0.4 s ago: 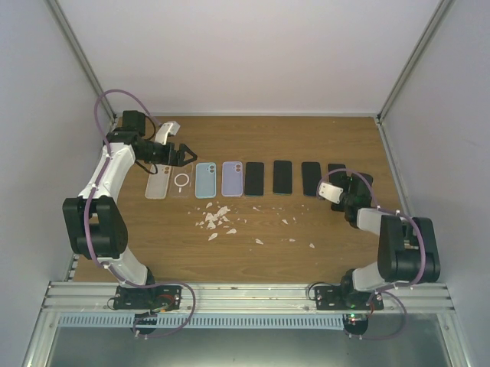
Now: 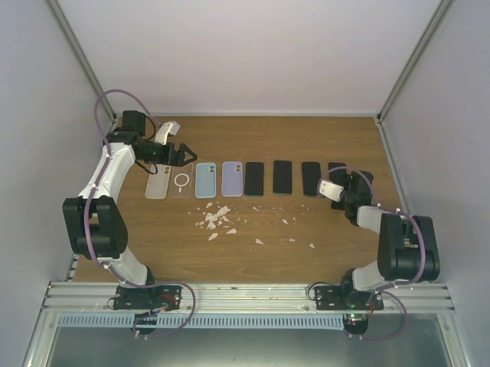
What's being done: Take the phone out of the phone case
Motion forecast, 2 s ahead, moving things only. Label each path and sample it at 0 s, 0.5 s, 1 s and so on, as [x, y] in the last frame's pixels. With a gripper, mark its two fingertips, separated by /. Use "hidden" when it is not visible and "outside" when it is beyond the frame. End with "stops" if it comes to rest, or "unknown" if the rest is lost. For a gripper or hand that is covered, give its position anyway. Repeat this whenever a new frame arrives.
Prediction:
robot's left gripper: [179, 156]/[197, 158] [177, 150]/[195, 152] [146, 123]/[166, 123] [116, 116]/[140, 116] [126, 151]/[150, 150]
robot's right gripper: [337, 195]/[343, 175] [338, 184]/[349, 159] [337, 150]/[359, 125] [338, 148]/[365, 132] [345, 164]/[370, 156]

